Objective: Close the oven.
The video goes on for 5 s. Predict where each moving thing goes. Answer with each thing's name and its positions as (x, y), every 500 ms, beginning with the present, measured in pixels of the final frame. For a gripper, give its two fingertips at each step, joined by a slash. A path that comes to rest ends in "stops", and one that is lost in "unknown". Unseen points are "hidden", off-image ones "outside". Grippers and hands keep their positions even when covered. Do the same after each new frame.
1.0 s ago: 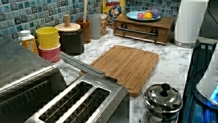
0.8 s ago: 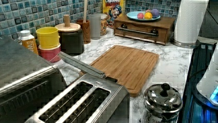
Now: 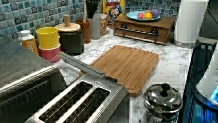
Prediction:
glass oven door with metal handle: (71, 74) (71, 74) (71, 74) (71, 74) (71, 74) (71, 74) (71, 74) (71, 74) (69, 72) (67, 69) (60, 66)
black robot gripper: (90, 18)/(92, 18) (93, 36)/(95, 36) (90, 45)/(92, 45) (90, 60)/(92, 59) (88, 67)/(90, 66) (84, 65)/(86, 64) (82, 65)/(84, 64) (82, 66)/(85, 65) (79, 63)/(82, 63) (74, 59)/(77, 59) (65, 53)/(68, 53)

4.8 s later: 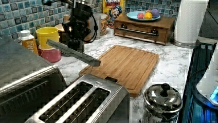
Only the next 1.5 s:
glass oven door with metal handle: (64, 67) (55, 64) (48, 62) (45, 62)
black robot gripper: (72, 57)/(75, 57) (56, 46)/(59, 46) (43, 40)/(45, 40) (32, 42)/(36, 42)

